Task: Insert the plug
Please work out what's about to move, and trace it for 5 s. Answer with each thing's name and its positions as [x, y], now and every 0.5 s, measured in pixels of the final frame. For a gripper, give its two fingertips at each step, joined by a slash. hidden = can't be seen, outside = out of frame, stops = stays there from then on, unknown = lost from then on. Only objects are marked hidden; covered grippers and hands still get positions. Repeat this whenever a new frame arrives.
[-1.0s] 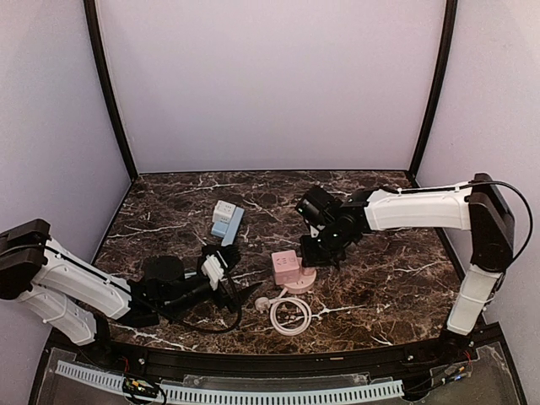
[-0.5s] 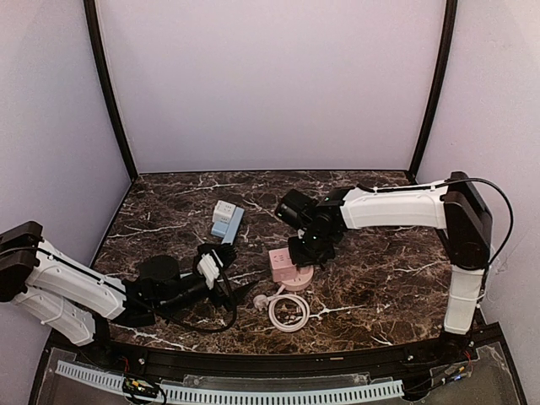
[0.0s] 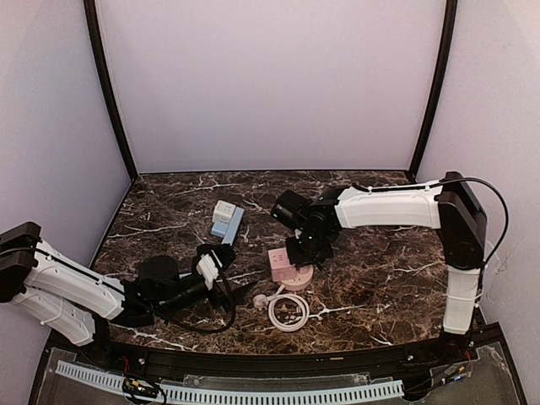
left gripper: [256, 282]/[235, 252] [259, 285]/[239, 255] [258, 280]/[237, 248] [228, 260]/[206, 223] [165, 242]/[148, 196] [136, 236]/[129, 225] [142, 236]/[136, 226] [145, 234]/[140, 223] stops
right gripper: [300, 266]/[301, 257] [300, 266]/[301, 257] [301, 255]/[302, 247] [311, 230]/[309, 219] [342, 211]/[340, 201] [383, 219]/[382, 210] [394, 244]/[394, 234] [396, 236]/[395, 223] stops

